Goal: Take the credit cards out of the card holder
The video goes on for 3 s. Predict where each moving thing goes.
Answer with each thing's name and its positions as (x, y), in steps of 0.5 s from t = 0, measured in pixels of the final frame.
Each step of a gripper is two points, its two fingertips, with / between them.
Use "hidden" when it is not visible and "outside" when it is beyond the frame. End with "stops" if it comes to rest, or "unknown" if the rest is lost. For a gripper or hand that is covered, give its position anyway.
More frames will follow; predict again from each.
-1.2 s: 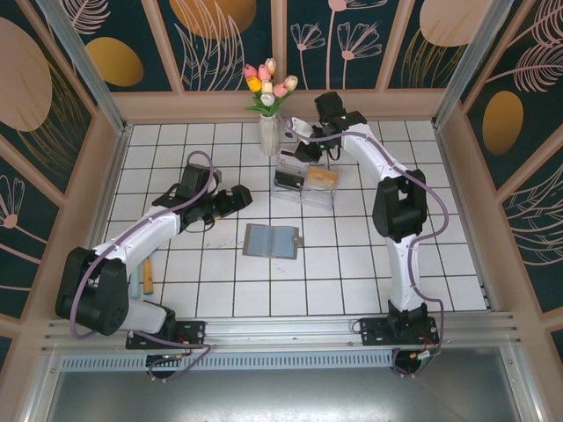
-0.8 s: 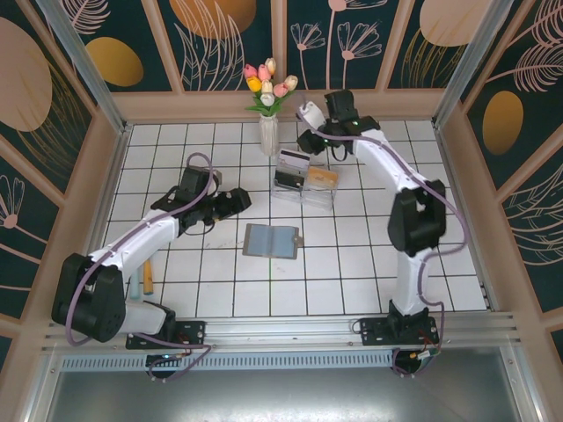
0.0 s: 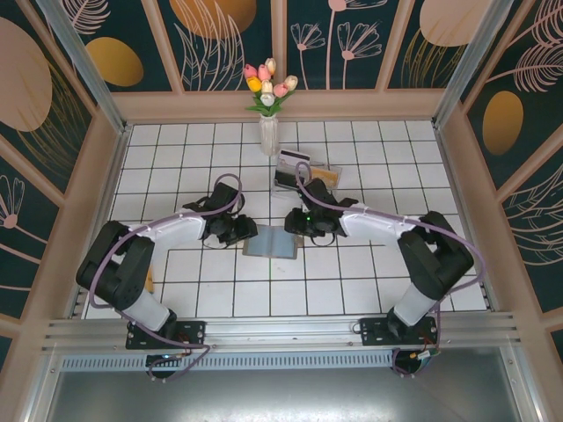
robot's left gripper: (246, 237)/(254, 234) (248, 239)/(254, 237) (261, 237)/(262, 237) (241, 220)/(258, 215) (177, 177)/(208, 166) (139, 199)/(170, 185) (131, 204)/(163, 191)
robot's right gripper: (289, 226)/(297, 227) (288, 234)/(298, 235) (282, 229)/(291, 230) (290, 201)/(306, 204) (350, 160)/(383, 170) (399, 195)/(428, 210) (387, 191)/(417, 199)

